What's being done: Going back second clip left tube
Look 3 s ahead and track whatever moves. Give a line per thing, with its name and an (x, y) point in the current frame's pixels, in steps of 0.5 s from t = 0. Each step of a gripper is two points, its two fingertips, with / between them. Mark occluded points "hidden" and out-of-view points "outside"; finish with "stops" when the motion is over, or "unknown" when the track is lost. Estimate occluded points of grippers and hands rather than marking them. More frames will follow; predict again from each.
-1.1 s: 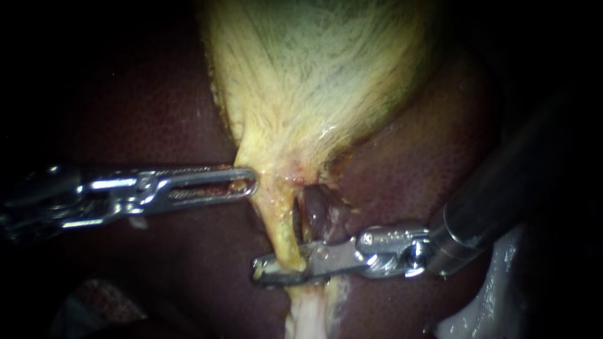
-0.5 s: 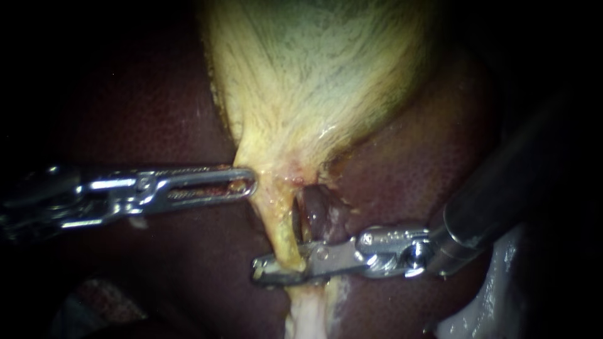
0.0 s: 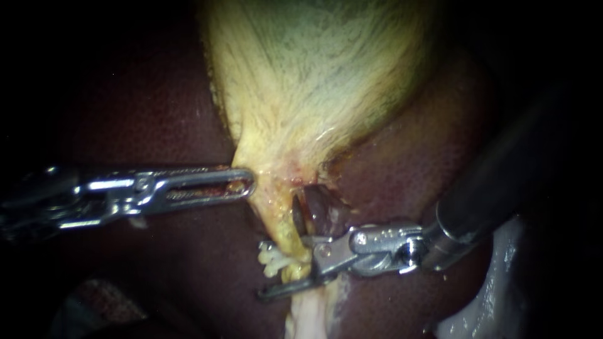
left gripper: (253, 179)/(252, 186) (253, 179)/(251, 186) (253, 179)/(251, 187) (254, 180)/(252, 187) (263, 178)/(261, 186) (281, 175)/(279, 184) (289, 175)/(287, 185)
right gripper: (263, 245)/(259, 296) (258, 234)/(263, 286) (279, 217)/(287, 271) (337, 193)/(342, 250) (373, 178)/(376, 239) stops

